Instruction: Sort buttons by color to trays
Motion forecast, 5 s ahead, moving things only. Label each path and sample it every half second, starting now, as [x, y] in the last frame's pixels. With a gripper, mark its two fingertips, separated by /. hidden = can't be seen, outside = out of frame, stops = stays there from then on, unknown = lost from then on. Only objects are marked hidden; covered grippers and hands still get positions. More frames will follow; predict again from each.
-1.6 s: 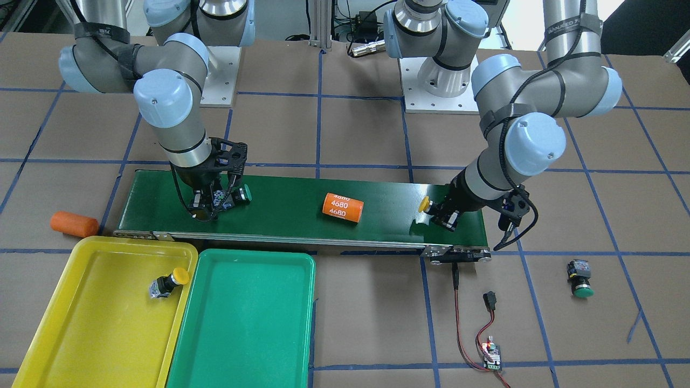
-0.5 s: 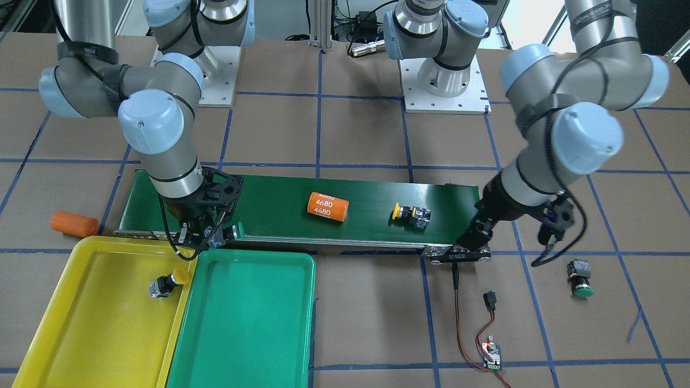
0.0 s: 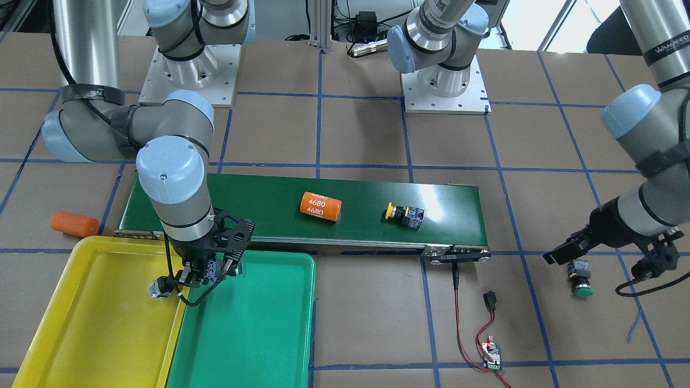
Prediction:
green push button: [223, 268] [223, 276] [222, 283] stops
orange cylinder with white numbers: [320, 206] [313, 206] [307, 206] [299, 205] [292, 205] [284, 204] [277, 204] [270, 204] [262, 203] [255, 202] [248, 202]
yellow push button: [404, 214] [397, 214] [391, 214] [384, 214] [377, 214] [369, 213] [362, 213] [354, 212] [347, 212] [340, 212] [333, 212]
green push button: [580, 278] [580, 278] [580, 277] [580, 271] [580, 265] [550, 252] [504, 235] [463, 221] [446, 217] [433, 213] [426, 213]
robot's left gripper: [571, 240]/[545, 259] [605, 267]/[571, 270] [596, 278]/[559, 270] [589, 276]/[565, 270] [592, 269]/[575, 264] [548, 240]/[531, 231] [508, 226]/[492, 215] [471, 226]/[459, 214] [452, 219]/[442, 207] [443, 218]/[434, 205] [468, 224]/[442, 195]
robot's right gripper: [212, 264]/[204, 282] [212, 251]/[201, 284] [208, 204]/[200, 239] [205, 189]/[201, 219] [206, 188]/[202, 221] [211, 185]/[206, 218] [213, 187]/[211, 220] [204, 187]/[198, 221] [203, 184]/[197, 218] stops

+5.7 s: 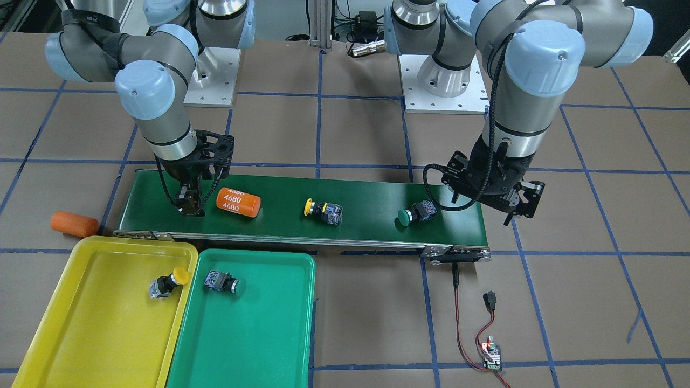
orange cylinder with white numbers: [238, 202] [230, 202] [222, 202] [216, 202] [207, 201] [199, 200] [191, 199] [181, 199] [172, 198] [165, 198] [159, 197]
yellow push button: [323, 211] [314, 211] [306, 210] [300, 210] [290, 209] [284, 209] [277, 209] [268, 208] [260, 208] [254, 208] [248, 207]
green push button: [417, 213] [408, 213] [399, 212] [393, 212] [384, 212] [378, 212] [371, 211] [363, 211] [356, 210] [350, 210] [344, 210]
robot's left gripper: [501, 216]/[452, 202] [500, 202]/[451, 198] [495, 204]/[447, 201] [494, 204]/[446, 203] [490, 204]/[443, 204] [491, 205]/[444, 205] [492, 204]/[445, 205] [492, 204]/[445, 205] [491, 204]/[444, 205] [491, 202]/[444, 203] [491, 198]/[444, 199]

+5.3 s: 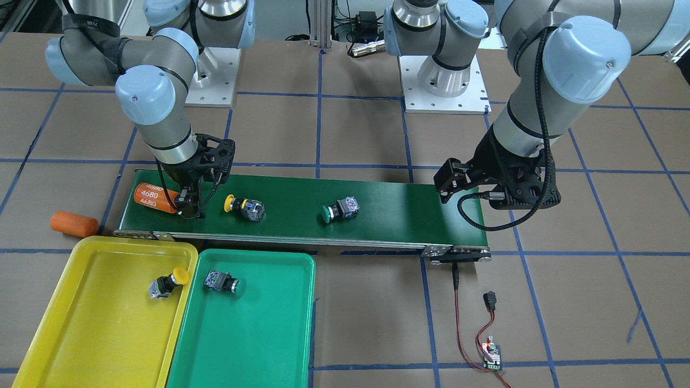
orange cylinder with white numbers: [155, 197] [146, 197] [139, 197] [131, 195] [115, 192] [100, 188] [94, 186] stops
yellow push button: [245, 207] [235, 207] [227, 206] [212, 215] [176, 247] [141, 278] [127, 296] [131, 302] [135, 308] stops
green push button: [341, 210] [331, 209] [323, 209] [316, 209] [309, 209] [303, 208] [296, 208] [289, 207] [282, 207] [275, 207] [268, 206]
robot's right gripper: [211, 184]/[202, 218] [213, 185]/[204, 218] [215, 186]/[207, 218] [217, 196]/[213, 212] [210, 207]/[207, 222] [163, 265]/[157, 282] [135, 284]/[129, 308] [176, 242]/[176, 282] [211, 212]/[216, 249] [217, 209]/[222, 246] [218, 209]/[223, 246]

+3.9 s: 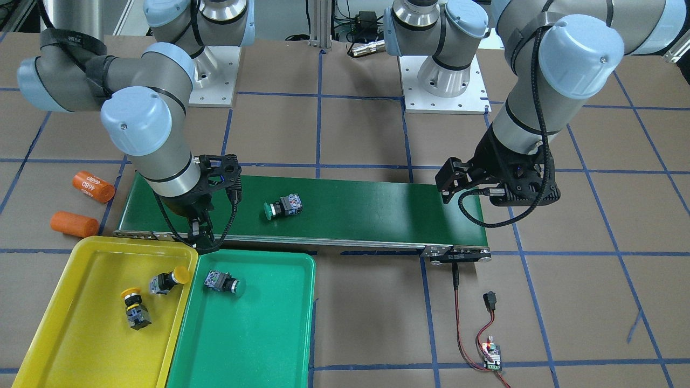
green push button: [282, 207] [276, 207] [269, 206] [262, 206] [255, 205] [248, 205] [241, 205] [233, 204] [229, 207] [226, 212] [223, 217]
robot's right gripper: [209, 213]/[213, 250] [217, 209]/[222, 246] [218, 209]/[223, 246] [215, 206]/[217, 243] [208, 194]/[200, 231] [211, 188]/[201, 223] [214, 189]/[204, 223] [215, 190]/[205, 224] [216, 193]/[209, 226] [216, 203]/[214, 222] [217, 212]/[215, 225]

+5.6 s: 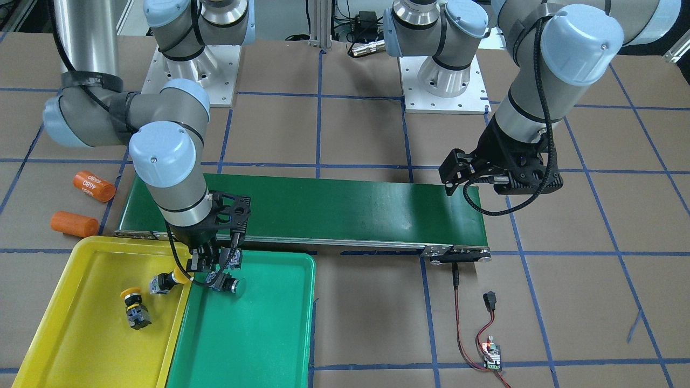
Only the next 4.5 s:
robot's left gripper: [498, 192]/[452, 193] [507, 195]/[461, 198] [516, 195]/[469, 200] [518, 201]/[471, 205] [517, 201]/[470, 205] [519, 202]/[471, 207] [518, 203]/[470, 208] [518, 204]/[471, 209] stops
robot's right gripper: [214, 261]/[211, 276] [213, 244]/[205, 283] [238, 206]/[228, 246] [250, 176]/[227, 215] [259, 159]/[224, 193] [243, 149]/[197, 176] [214, 145]/[159, 167] [197, 142]/[139, 157] [195, 137]/[137, 140] [204, 135]/[149, 135]

